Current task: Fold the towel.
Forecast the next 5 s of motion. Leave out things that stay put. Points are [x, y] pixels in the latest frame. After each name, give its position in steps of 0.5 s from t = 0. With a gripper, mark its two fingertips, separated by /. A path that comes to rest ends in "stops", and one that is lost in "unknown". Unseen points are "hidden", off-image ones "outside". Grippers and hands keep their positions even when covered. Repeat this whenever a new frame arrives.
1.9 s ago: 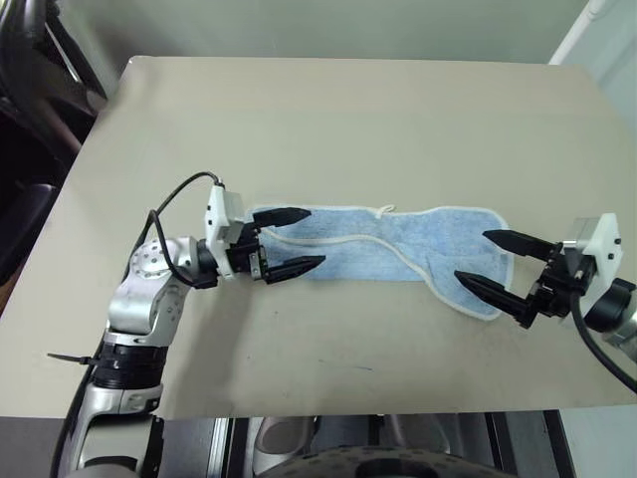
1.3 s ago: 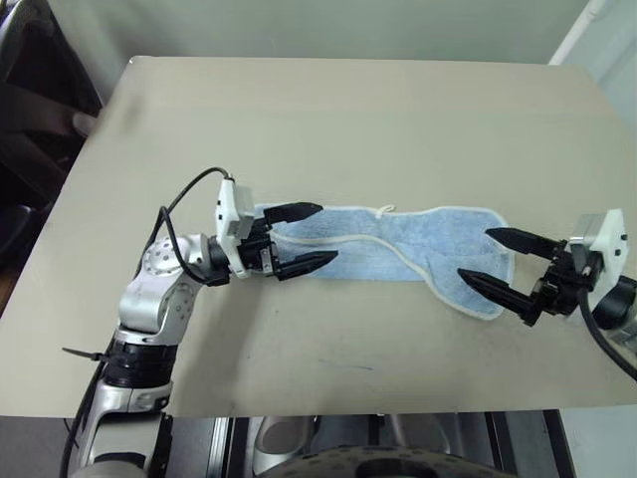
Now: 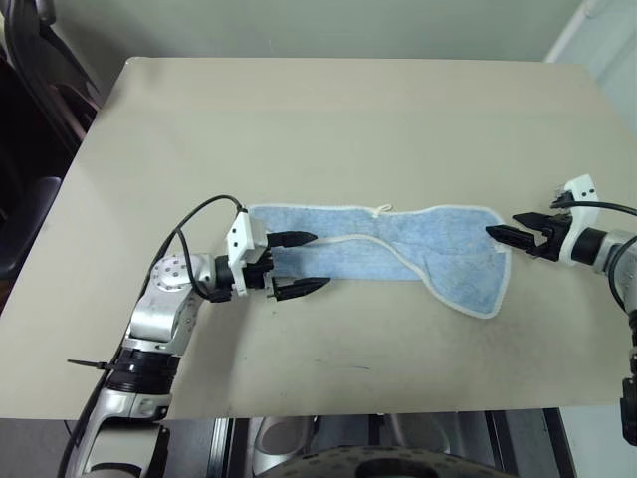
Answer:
light blue towel: [383, 251] [380, 250] [378, 249] [381, 244] [400, 224] [421, 193] [438, 179] [448, 169] stops
left gripper: [317, 237]/[331, 279] [314, 237]/[329, 279] [311, 237]/[327, 279] [281, 189]/[304, 220] [247, 168]/[273, 189] [245, 185]/[266, 197] [260, 200]/[275, 208] [271, 203]/[285, 211] [285, 210]/[295, 217] [300, 211]/[307, 219] [302, 198]/[314, 211]
right gripper: [512, 216]/[485, 228] [496, 213]/[477, 222] [481, 211]/[469, 216] [486, 187]/[473, 195] [518, 137]/[500, 148] [557, 72]/[535, 89] [572, 35]/[551, 55] [571, 13]/[559, 26] [567, 8]/[557, 20] [564, 9]/[554, 22] [563, 15]/[553, 29]

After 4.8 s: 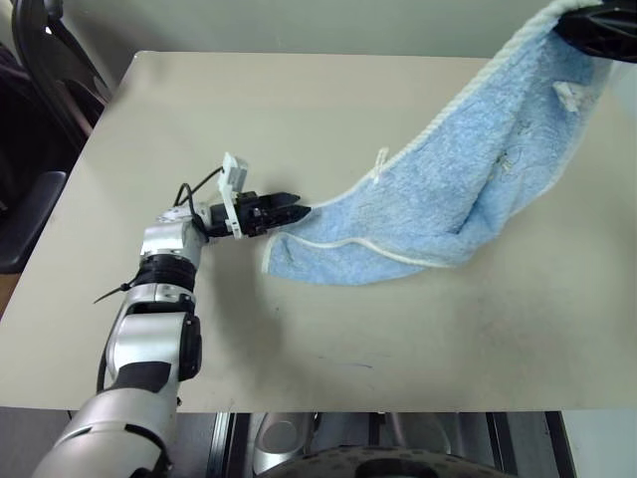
light blue towel: [450, 172] [457, 162] [463, 151] [469, 153] [470, 151] [473, 151] [477, 152] [480, 165] [479, 172] [463, 163] [446, 154]
left gripper: [301, 197]/[312, 209] [304, 200]/[317, 215] [308, 204]/[322, 221] [314, 212]/[319, 221] [310, 214]/[313, 218] [311, 215]/[317, 226] [317, 215]/[325, 230] [335, 227]/[340, 236] [337, 229]/[338, 232] [296, 182]/[297, 185] [255, 134]/[256, 137]
right gripper: [563, 15]/[553, 29] outside outside outside outside outside outside outside outside outside [582, 13]/[572, 25]

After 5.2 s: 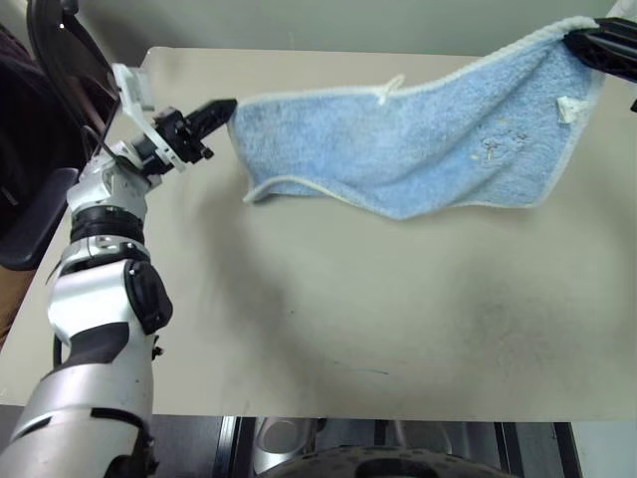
light blue towel: [423, 141] [383, 97] [367, 129] [359, 210] [355, 255] [361, 256] [367, 257] [369, 255] [369, 254] [369, 254] [374, 256]
left gripper: [236, 100]/[237, 103] [188, 29]/[189, 33] [172, 70]/[173, 74] [186, 176]/[186, 180] [195, 223]/[195, 226] [210, 207]/[210, 210] [224, 192]/[225, 194] [239, 183]/[239, 186] [243, 181]/[243, 184] [227, 168]/[253, 188] [279, 138]/[299, 175]
right gripper: [575, 31]/[563, 39] [570, 31]/[559, 36] [561, 100]/[549, 103] [539, 225]/[525, 229] [522, 294]/[510, 300] [521, 283]/[510, 288] [520, 271]/[509, 276] [520, 257]/[509, 261] [511, 253]/[500, 256] [516, 231]/[492, 250] [478, 248]/[474, 244]

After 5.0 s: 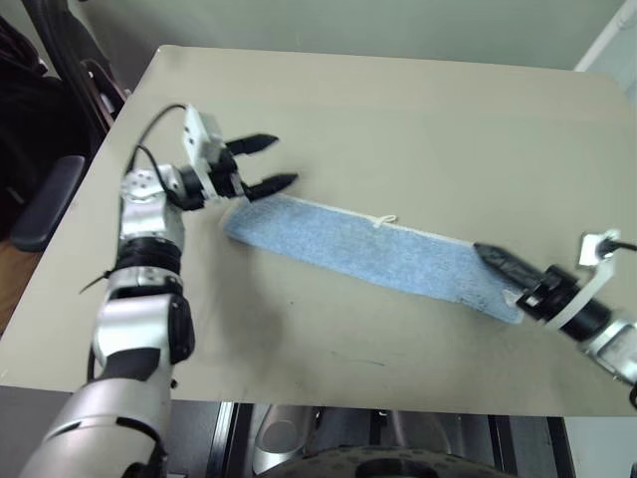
light blue towel: [374, 256] [374, 256] [376, 256] [377, 256] [380, 257] [404, 261] [416, 264] [402, 263] [387, 261] [378, 260] [376, 260]
left gripper: [279, 138]/[299, 175] [324, 190]/[335, 229] [335, 205]/[344, 244] [336, 210]/[345, 250] [341, 209]/[350, 250] [339, 208]/[348, 249] [338, 207]/[349, 248] [342, 207]/[352, 247] [343, 207]/[354, 247] [339, 207]/[351, 247] [368, 189]/[377, 216]
right gripper: [478, 248]/[474, 244] [459, 312]/[457, 294] [475, 318]/[473, 291] [500, 310]/[497, 275] [498, 309]/[495, 285] [534, 309]/[529, 296] [527, 290]/[524, 283] [476, 282]/[473, 278] [429, 280]/[425, 278] [416, 274]/[400, 283] [449, 236]/[432, 243]

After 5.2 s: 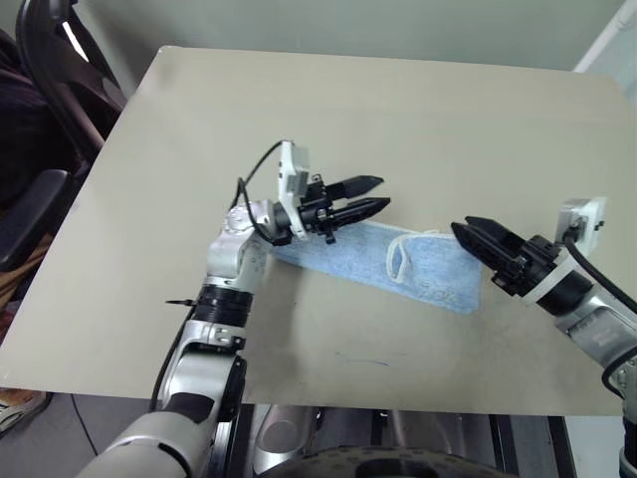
left gripper: [383, 179]/[390, 200] [406, 235]/[408, 241] [413, 279]/[413, 281] [395, 272]/[396, 278] [327, 225]/[336, 249] [271, 218]/[279, 239] [254, 238]/[247, 245] [279, 235]/[264, 253] [285, 228]/[271, 248] [282, 232]/[274, 243] [304, 214]/[302, 217]
right gripper: [465, 218]/[451, 223] [449, 229]/[444, 232] [426, 245]/[424, 247] [414, 242]/[409, 247] [415, 226]/[393, 248] [410, 219]/[384, 248] [411, 210]/[383, 233] [427, 197]/[394, 213] [429, 200]/[396, 215] [429, 202]/[396, 216] [437, 206]/[404, 222]

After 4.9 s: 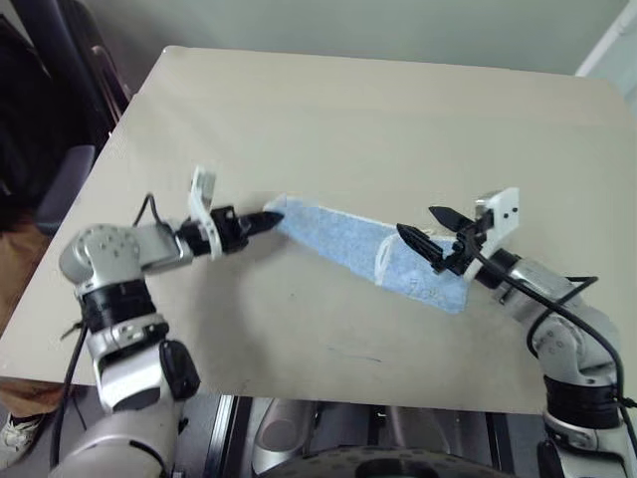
light blue towel: [374, 255] [400, 250] [413, 256] [416, 262] [417, 264] stops
left gripper: [285, 215]/[282, 218] [383, 212]/[381, 214] [414, 249]/[411, 251] [439, 267]/[436, 268] [446, 281]/[443, 282] [453, 292]/[449, 294] [449, 201]/[464, 222] [391, 228]/[391, 231] [410, 262]/[410, 265] [405, 269]/[405, 272] [402, 234]/[403, 265]
right gripper: [429, 207]/[396, 224] [468, 199]/[434, 216] [502, 204]/[462, 216] [507, 204]/[467, 214] [511, 201]/[469, 211] [511, 201]/[469, 211] [500, 203]/[463, 216] [448, 233]/[446, 236] [426, 258]/[424, 261] [423, 260]/[421, 262] [450, 249]/[435, 262]

